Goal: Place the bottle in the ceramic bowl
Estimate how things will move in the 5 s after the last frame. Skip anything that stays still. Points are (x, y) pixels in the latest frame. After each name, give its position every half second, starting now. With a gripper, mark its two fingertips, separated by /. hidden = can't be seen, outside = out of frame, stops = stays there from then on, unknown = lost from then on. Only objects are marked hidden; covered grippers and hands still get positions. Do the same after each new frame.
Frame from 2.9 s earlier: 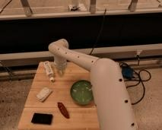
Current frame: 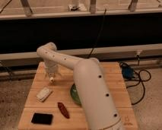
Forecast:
clear bottle with white cap: (49, 71) (49, 71) (49, 71) (49, 71) (49, 71) (49, 71) (49, 70) (49, 69) (50, 68) (52, 67) (55, 66)
robot's right gripper: (62, 79)/(46, 81) (61, 80)/(45, 82) (61, 80)/(45, 82) (60, 75)/(45, 78) (58, 73)/(43, 76) (55, 73)/(44, 76) (50, 74)/(48, 75) (50, 72)/(50, 72) (51, 71)/(50, 71) (53, 70)/(52, 70) (56, 70)/(55, 70)

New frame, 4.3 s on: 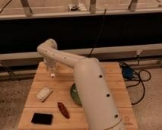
clear bottle with white cap: (51, 67) (54, 66) (56, 67) (61, 68) (67, 70) (73, 72) (79, 76) (81, 79) (82, 80) (83, 81) (83, 82)
robot's right gripper: (53, 70)/(52, 70) (55, 70)/(54, 70) (58, 70)/(57, 70) (62, 72)/(61, 72) (67, 74)/(66, 74) (73, 75)/(72, 75) (80, 79)/(79, 79) (82, 82)/(81, 82) (83, 83)/(82, 83) (83, 84)/(82, 84) (84, 84)/(81, 84)

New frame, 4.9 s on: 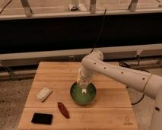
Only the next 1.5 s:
clear bottle with white cap: (83, 82) (83, 82) (83, 82) (82, 85)
robot's right gripper: (84, 84)/(81, 84) (86, 85)/(79, 84) (91, 84)/(75, 84) (92, 84)/(75, 84)

